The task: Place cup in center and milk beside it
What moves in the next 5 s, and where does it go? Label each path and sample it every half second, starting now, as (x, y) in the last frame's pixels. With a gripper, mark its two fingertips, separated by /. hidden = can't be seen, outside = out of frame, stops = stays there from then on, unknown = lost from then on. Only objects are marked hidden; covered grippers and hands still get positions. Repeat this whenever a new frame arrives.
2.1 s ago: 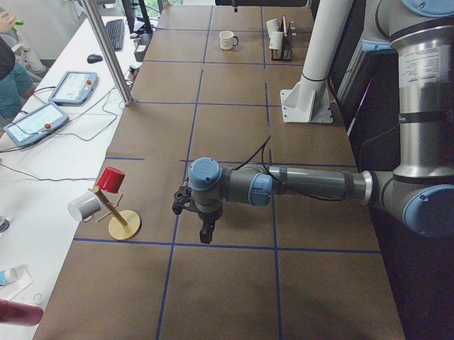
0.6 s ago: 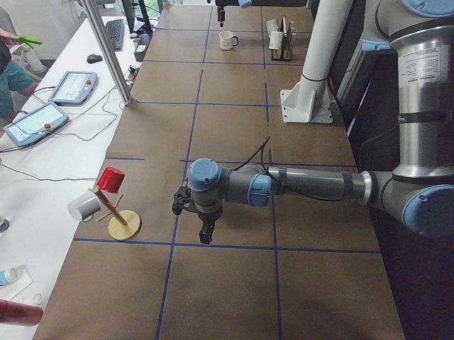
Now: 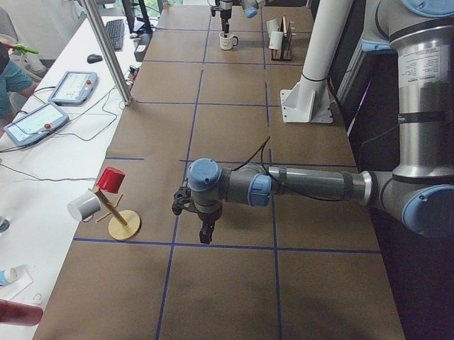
white mug with black handle: (228, 40) (228, 40) (224, 43) (214, 52) (208, 69) (207, 83) (209, 91) stops
left gripper: (205, 243)/(207, 237) (205, 243)/(207, 237) (205, 243)/(207, 237) (204, 242)/(207, 237) (204, 242)/(206, 237) (204, 242)/(206, 237) (204, 242)/(206, 237) (204, 241)/(206, 235) (203, 239)/(205, 233) (201, 236)/(203, 230) (194, 231)/(196, 225)
right gripper: (226, 37)/(226, 34) (225, 37)/(225, 34) (222, 39)/(222, 37) (212, 48)/(212, 45) (207, 64)/(207, 62) (207, 78)/(207, 76) (208, 85)/(208, 83) (204, 77)/(205, 74) (200, 65)/(200, 62) (196, 58)/(197, 55) outside

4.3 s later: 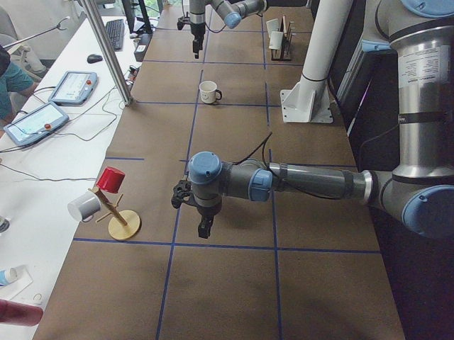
blue and white milk carton: hidden hidden hidden (204, 180) (204, 180) (204, 180) (204, 180) (203, 177) (200, 168) (198, 157) (202, 124)
left gripper: (203, 237)/(205, 232) (196, 233)/(199, 227) (190, 228)/(192, 223) (187, 215)/(189, 209) (187, 192)/(190, 187) (189, 174)/(192, 169) (197, 172)/(198, 166) (201, 167)/(202, 161) (197, 157)/(198, 152) (194, 146)/(195, 141) (198, 113)/(199, 109)

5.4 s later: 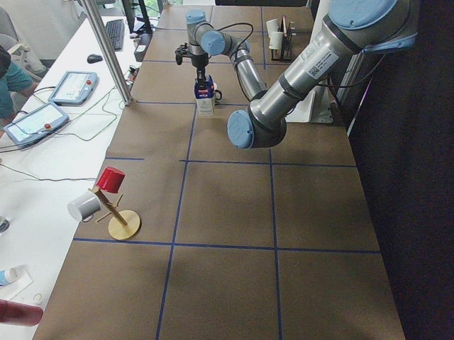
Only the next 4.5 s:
left gripper: (201, 85)/(202, 81) (201, 85)/(202, 81) (201, 86)/(202, 81) (199, 103)/(200, 99) (194, 138)/(196, 134) (189, 174)/(191, 168) (192, 206)/(194, 200) (204, 233)/(206, 226) (214, 255)/(216, 249) (211, 259)/(214, 252)

